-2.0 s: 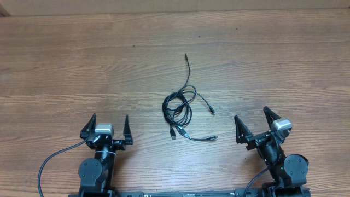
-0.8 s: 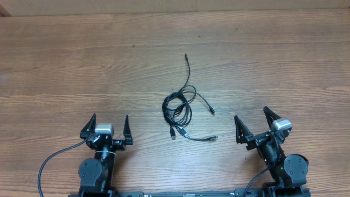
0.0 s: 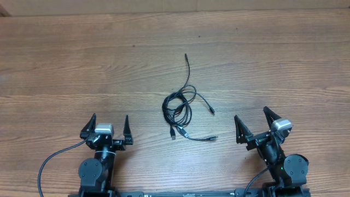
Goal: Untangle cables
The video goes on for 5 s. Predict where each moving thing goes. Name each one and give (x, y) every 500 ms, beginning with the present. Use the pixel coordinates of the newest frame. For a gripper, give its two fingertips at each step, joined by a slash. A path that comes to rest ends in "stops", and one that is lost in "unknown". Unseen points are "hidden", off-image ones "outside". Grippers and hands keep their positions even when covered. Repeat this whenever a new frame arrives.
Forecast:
robot's left gripper: (97, 115)/(126, 116) (97, 115)/(126, 116) (97, 115)/(126, 116) (97, 115)/(126, 116) (97, 115)/(127, 116) (102, 120)/(131, 124) (101, 121)/(130, 126) (102, 108)/(130, 114) (105, 106)/(132, 112) (105, 106)/(132, 111) (108, 102)/(134, 107)

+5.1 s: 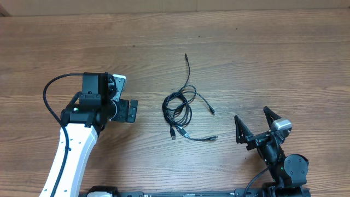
robot's left gripper: (109, 102)/(135, 107) (110, 106)/(136, 109) (114, 108)/(139, 110) (119, 109)/(144, 111) (140, 106)/(164, 111) (146, 110)/(170, 107) (143, 110)/(167, 106) (143, 113)/(167, 109) (141, 114)/(165, 109) (142, 115)/(165, 110) (144, 117)/(167, 112)

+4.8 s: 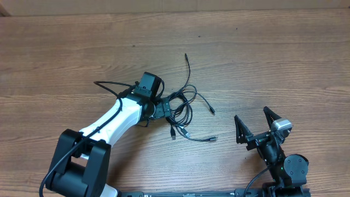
robot's left gripper: (142, 116)/(166, 111) (145, 116)/(169, 110) (145, 116)/(168, 110) (145, 115)/(169, 109) (149, 111)/(171, 107) (148, 110)/(164, 108) (155, 95)/(175, 90) (159, 106)/(179, 97) (160, 111)/(174, 103) (164, 111)/(169, 108) (167, 109)/(167, 109)

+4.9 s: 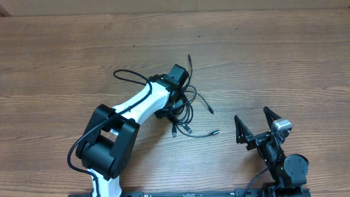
tangled black cable bundle: (183, 106) (188, 102) (183, 99) (182, 101) (182, 106) (185, 108) (190, 107) (195, 107) (198, 110) (203, 111) (208, 109)
robot's left gripper: (166, 109)/(167, 109) (175, 91)/(175, 91) (176, 81)/(176, 81) (177, 85)/(177, 85) (177, 90)/(177, 90) (180, 92)/(180, 92) (185, 92)/(185, 93) (191, 92)/(191, 92) (193, 97)/(193, 97) (201, 96)/(201, 97) (204, 93)/(204, 94)
robot's right gripper: (237, 116)/(263, 108) (237, 116)/(263, 108) (237, 116)/(263, 108) (237, 116)/(264, 105) (240, 118)/(267, 108) (241, 109)/(267, 102) (220, 113)/(236, 103) (216, 116)/(227, 106) (215, 108)/(225, 99) (218, 103)/(224, 97) (222, 101)/(224, 99)

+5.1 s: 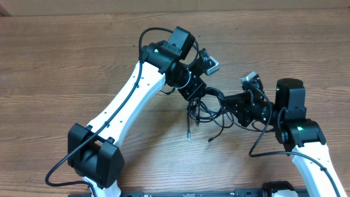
tangled black cable bundle: (208, 109) (208, 108) (209, 102) (197, 95) (193, 92) (199, 95) (208, 100) stops
robot's left gripper: (204, 93)/(204, 94) (204, 92)/(204, 92) (198, 88)/(198, 88) (197, 87)/(197, 87) (189, 84)/(189, 84) (196, 87)/(196, 87) (208, 93)/(208, 93) (214, 96)/(214, 96) (218, 97)/(218, 97) stops
robot's right gripper: (223, 100)/(224, 100) (226, 99)/(226, 99) (233, 97)/(233, 97) (237, 98)/(240, 99) (234, 97)/(249, 99) (223, 102)/(238, 101) (223, 103)/(234, 97) (224, 98)/(233, 91) (226, 93)/(231, 89) (226, 95)/(228, 93) (223, 92)/(228, 88)

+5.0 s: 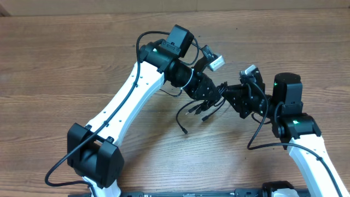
tangled black cable bundle: (209, 101) (210, 101) (206, 100) (191, 98) (174, 97) stops
robot's left gripper: (220, 97)/(220, 97) (224, 96)/(224, 96) (226, 95)/(226, 95) (189, 87)/(191, 87) (159, 85)/(185, 92) (154, 92)/(179, 92) (141, 99)/(165, 91) (146, 100)/(163, 93) (148, 101)/(163, 95) (150, 101)/(165, 95) (152, 101)/(166, 96)
robot's right gripper: (223, 92)/(228, 88) (223, 88)/(227, 84) (225, 86)/(225, 86) (231, 93)/(231, 92) (229, 100)/(233, 98) (229, 103)/(234, 101) stops

